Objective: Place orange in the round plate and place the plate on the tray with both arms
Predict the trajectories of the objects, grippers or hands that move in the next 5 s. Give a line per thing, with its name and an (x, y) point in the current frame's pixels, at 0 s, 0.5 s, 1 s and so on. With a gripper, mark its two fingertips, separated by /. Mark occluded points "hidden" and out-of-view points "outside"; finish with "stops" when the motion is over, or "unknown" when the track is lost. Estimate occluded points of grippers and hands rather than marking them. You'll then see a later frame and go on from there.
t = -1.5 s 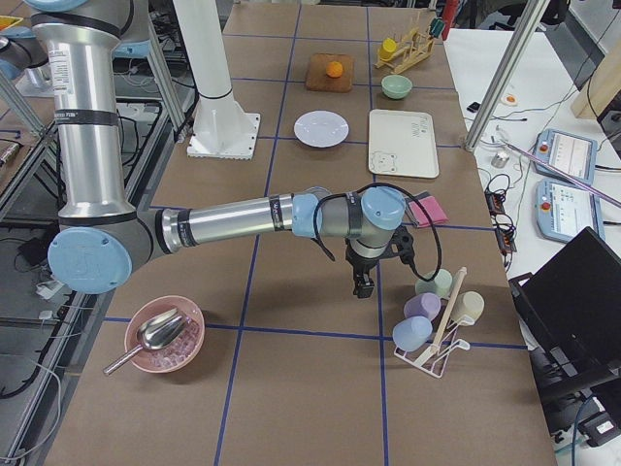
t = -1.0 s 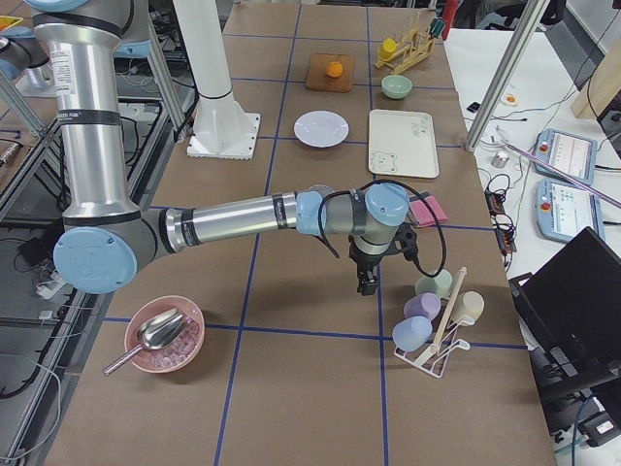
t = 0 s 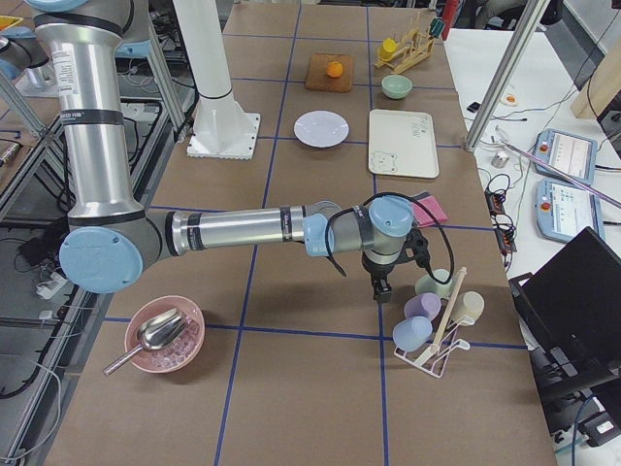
orange: (335, 69) (335, 69) (335, 69) (335, 69) (335, 69) (335, 69) (335, 69) (335, 69) (334, 72) (332, 77) (331, 82)
left gripper: outside outside outside (348, 40)/(350, 34) (337, 57)/(339, 51) (330, 68)/(333, 61) (330, 71)/(333, 64) (331, 73)/(335, 66) (331, 77)/(335, 69) (331, 81)/(334, 73) (330, 86)/(333, 77)

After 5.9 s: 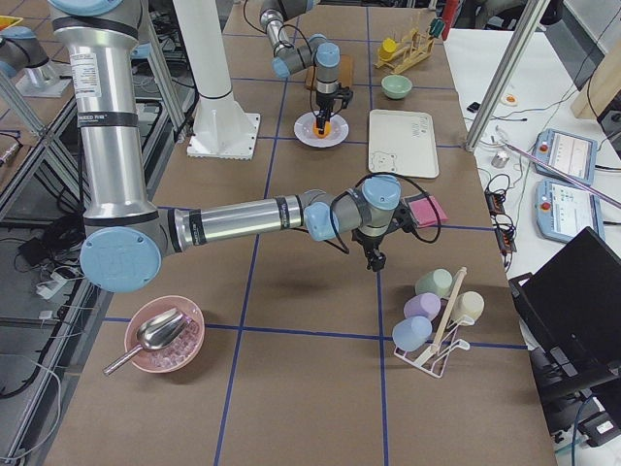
orange: (321, 129) (321, 130) (320, 131) (320, 131) (320, 131) (320, 131) (320, 131) (320, 131) (321, 130) (327, 127) (352, 127)
white round plate: (321, 128) (321, 128) (321, 128) (321, 128) (321, 128) (321, 128) (321, 128) (321, 128) (321, 128) (323, 125) (347, 125)
left gripper: (320, 134)/(323, 124) (325, 118)/(328, 109) (330, 102)/(333, 94) (337, 87)/(339, 79) (345, 71)/(347, 64) (353, 56)/(355, 49) stops
right gripper: (376, 271)/(378, 263) (371, 250)/(374, 243) (366, 228)/(370, 222) (354, 202)/(357, 199) (337, 171)/(338, 174) (320, 142)/(320, 150) (322, 142)/(322, 150) (323, 142)/(323, 149) (320, 142)/(320, 146) (318, 139)/(318, 143) (340, 137)/(340, 141)

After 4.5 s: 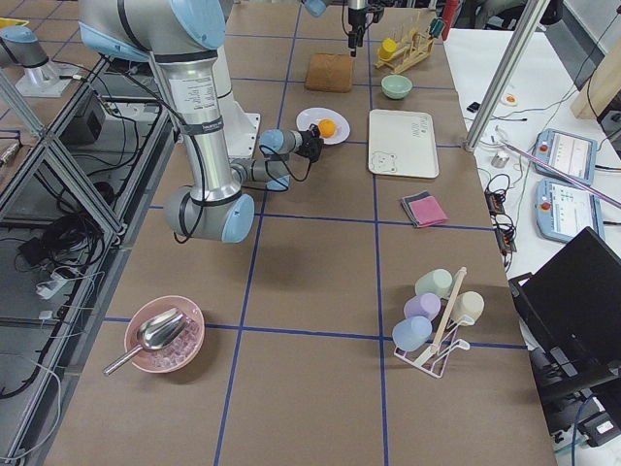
orange: (327, 127) (353, 127) (380, 126) (401, 129) (411, 131) stops
white round plate: (323, 125) (348, 125) (373, 124) (395, 127) (404, 131) (402, 133) stops
left gripper: (353, 56)/(355, 49) (350, 54)/(352, 47) (347, 52)/(349, 45) (345, 50)/(346, 43) (344, 49)/(345, 42) (344, 49)/(345, 42) (342, 47)/(344, 40) (340, 43)/(341, 37) outside outside outside
right gripper: (318, 139)/(318, 143) (341, 137)/(341, 141) (364, 135)/(364, 139) (384, 136)/(384, 140) (391, 137)/(391, 142) (385, 135)/(385, 143) (387, 148)/(386, 158) (397, 176)/(395, 185) (395, 213)/(394, 218) (386, 257)/(387, 257) (376, 301)/(380, 295)

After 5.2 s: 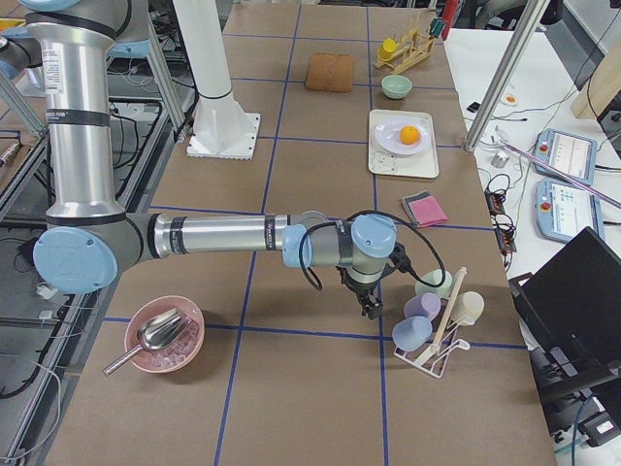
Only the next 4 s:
right gripper: (373, 319)/(377, 311) (369, 315)/(375, 307) (368, 310)/(374, 301) (371, 303)/(376, 294) (373, 299)/(378, 290) stops

